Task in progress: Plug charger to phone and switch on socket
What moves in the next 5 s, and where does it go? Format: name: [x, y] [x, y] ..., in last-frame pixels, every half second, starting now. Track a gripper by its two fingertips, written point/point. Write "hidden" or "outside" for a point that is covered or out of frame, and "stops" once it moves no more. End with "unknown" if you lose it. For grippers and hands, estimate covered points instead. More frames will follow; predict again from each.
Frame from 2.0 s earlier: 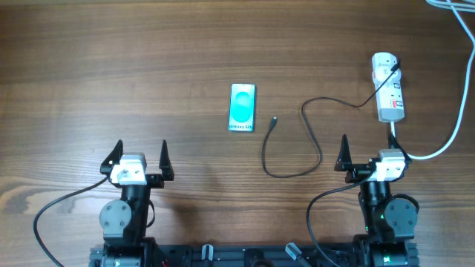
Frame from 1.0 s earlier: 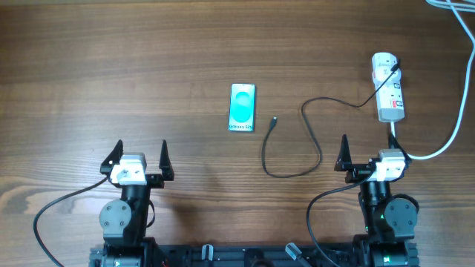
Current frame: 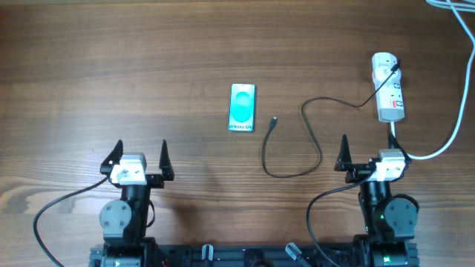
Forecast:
robot's left gripper: [122, 141]/[163, 142] [122, 141]/[163, 142] [131, 140]/[171, 143] [157, 135]/[188, 148] [149, 121]/[184, 135] [172, 96]/[200, 94] [192, 108]/[229, 108] [208, 105]/[249, 106] [220, 101]/[260, 100] [233, 119]/[270, 116] [230, 111]/[266, 110]

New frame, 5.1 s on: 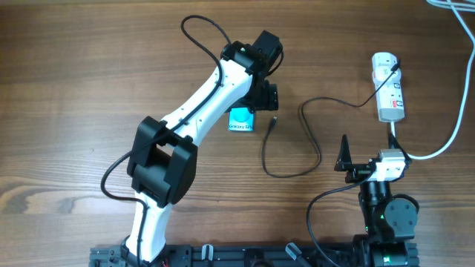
robot's left gripper: [232, 108]/[267, 107] [217, 107]/[250, 102] [225, 102]/[259, 102] [225, 100]/[258, 101] [226, 100]/[259, 101] [226, 102]/[258, 104] [227, 103]/[259, 105] [227, 104]/[258, 106] [229, 104]/[256, 106] [230, 104]/[255, 106] [230, 109]/[254, 110]

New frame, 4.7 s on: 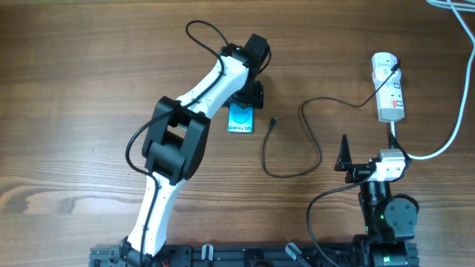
phone with turquoise screen: [240, 109] [250, 115] [266, 108] [277, 95] [272, 84] [259, 76] [245, 69] [240, 66] stops
robot's left gripper: [230, 106]/[255, 107] [235, 112]/[259, 112] [258, 112]/[279, 100] [274, 100]/[285, 77] [271, 92]/[278, 64] [249, 78]/[252, 49] [241, 77]/[244, 46] [240, 76]/[242, 46] stops

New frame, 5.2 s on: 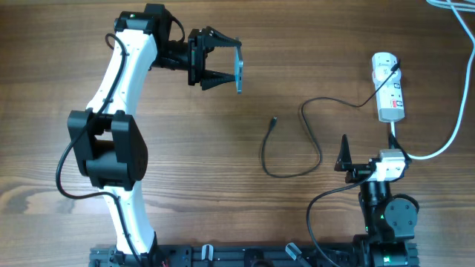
robot's right gripper: [345, 136]/[388, 135] [345, 136]/[389, 134] [293, 197]/[321, 158] [314, 165]/[353, 122] [311, 150]/[329, 94] [295, 60]/[304, 34] [239, 69]/[280, 66] [232, 68]/[263, 71] [235, 65]/[254, 67] [237, 65]/[248, 65] [239, 67]/[242, 67]

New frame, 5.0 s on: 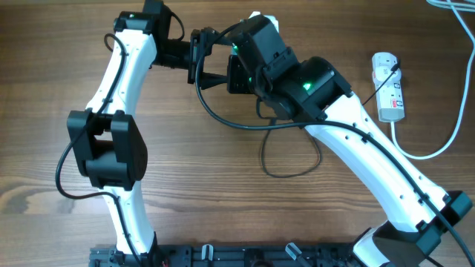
phone with turquoise screen: [237, 64] [237, 61] [255, 60] [257, 62] [250, 63] [246, 64] [237, 64] [226, 65] [216, 67] [209, 77] [197, 87]
robot's left gripper: [236, 78]/[240, 45] [235, 81]/[239, 38] [235, 77]/[239, 49] [235, 77]/[239, 46] [236, 73]/[239, 49] [236, 69]/[238, 54] [237, 62]/[237, 61] [219, 61]/[220, 60] [211, 66]/[211, 66] [203, 74]/[203, 74] [192, 83]/[192, 83]
robot's right gripper: [239, 67]/[242, 67] [243, 62]/[244, 63] [258, 54]/[258, 55] [253, 60]/[253, 61] [246, 65]/[246, 66] [245, 65]/[246, 66] [240, 45]/[251, 81] [281, 68]/[312, 98] [285, 87]/[320, 108] [274, 93]/[309, 109] [271, 108]/[290, 115]

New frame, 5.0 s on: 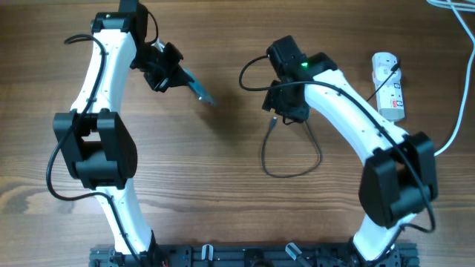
phone with turquoise screen: [197, 87] [192, 90] [191, 91] [191, 91] [191, 91] [191, 91] [207, 78] [227, 62] [242, 53] [246, 57] [251, 61]
black charger cable: [312, 132] [312, 132] [312, 132] [312, 132] [312, 132] [312, 132] [310, 130] [308, 128] [306, 127] stops
robot's left gripper: [192, 83]/[192, 83] [186, 86]/[187, 86] [186, 87]/[187, 86] [186, 87]/[187, 86] [186, 87]/[187, 86] [186, 87]/[187, 86] [197, 78]/[197, 77] [230, 50]/[231, 50] [240, 49]/[240, 49] [241, 55]/[242, 54] [249, 58]/[249, 58]
robot's right gripper: [271, 108]/[290, 115] [267, 125]/[279, 129] [267, 126]/[279, 130] [269, 129]/[277, 132] [270, 129]/[276, 132] [271, 130]/[274, 131] [272, 131]/[273, 131] [257, 114]/[258, 114] [254, 121]/[254, 121] [257, 118]/[258, 118] [254, 115]/[255, 115]

